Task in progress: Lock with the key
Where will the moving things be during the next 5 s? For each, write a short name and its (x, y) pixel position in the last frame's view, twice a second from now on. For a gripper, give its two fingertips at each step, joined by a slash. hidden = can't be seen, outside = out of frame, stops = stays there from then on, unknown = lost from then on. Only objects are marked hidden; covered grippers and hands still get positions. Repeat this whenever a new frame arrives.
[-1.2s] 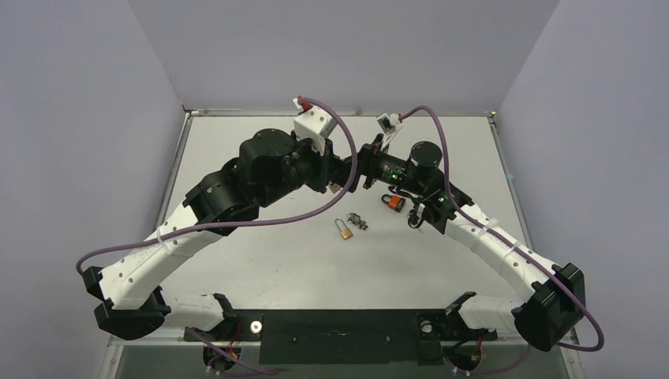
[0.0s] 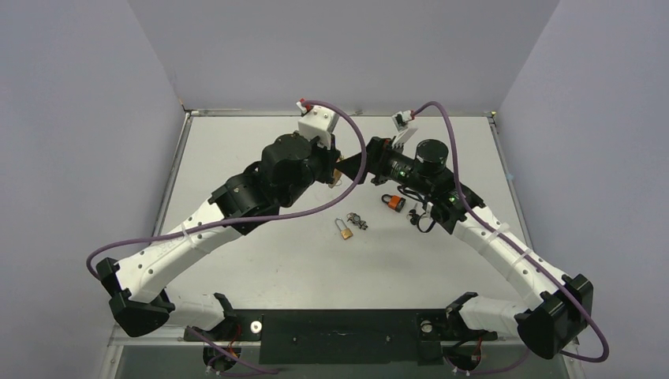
large brass padlock: (337, 171) (339, 156) (341, 150) (342, 151) (342, 153) (341, 156) (341, 161) (340, 163) (335, 157) (333, 147) (333, 143)
silver key with ring: (337, 183) (343, 172) (348, 169) (352, 171) (354, 174) (356, 179) (357, 184) (354, 184) (351, 175) (350, 164) (350, 160)
robot's left gripper: (338, 150)/(339, 151) (340, 137)/(341, 138) (337, 121)/(338, 122) (341, 123)/(341, 123) (339, 114)/(340, 115) (336, 128)/(341, 131) (336, 137)/(340, 139) (339, 145)/(339, 145) (336, 141)/(337, 141) (326, 126)/(326, 126) (329, 125)/(330, 126)
robot's right gripper: (338, 164)/(354, 163) (353, 167)/(362, 162) (364, 163)/(361, 151) (359, 158)/(352, 148) (344, 157)/(343, 156) (342, 164)/(341, 162) (343, 167)/(342, 166) (340, 171)/(339, 170) (352, 161)/(345, 151) (360, 163)/(352, 153) (347, 164)/(345, 161)

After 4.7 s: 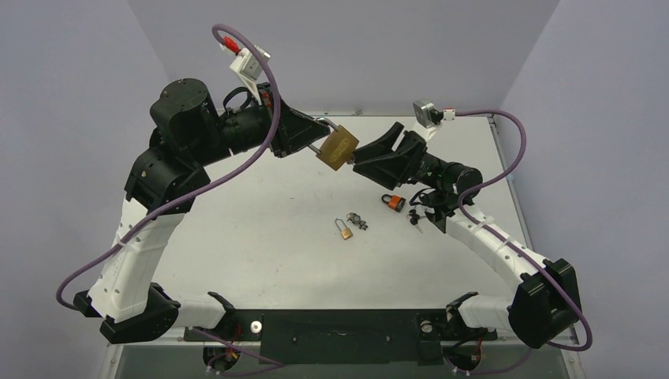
large brass padlock: (333, 143) (332, 142) (330, 139) (312, 170) (294, 200) (277, 228) stops
silver key with ring: (351, 160) (348, 159) (351, 155) (335, 172) (318, 189) (302, 206) (297, 214) (292, 222) (289, 227) stops
robot's left gripper: (329, 126)/(329, 126) (329, 125)/(329, 126) (320, 121)/(321, 121) (296, 114)/(296, 114) (276, 195)/(276, 194) (271, 218)/(271, 217) (270, 214)/(277, 211) (265, 191)/(277, 186) (261, 174)/(277, 168) (283, 153)/(300, 150) (285, 150)/(304, 148)
robot's right gripper: (354, 166)/(348, 158) (345, 162)/(345, 162) (349, 161)/(349, 161) (350, 168)/(350, 168) (326, 180)/(326, 180) (305, 213)/(305, 213) (295, 223)/(295, 223) (288, 225)/(297, 226) (297, 208)/(313, 211) (343, 153)/(364, 156) (383, 134)/(407, 140)

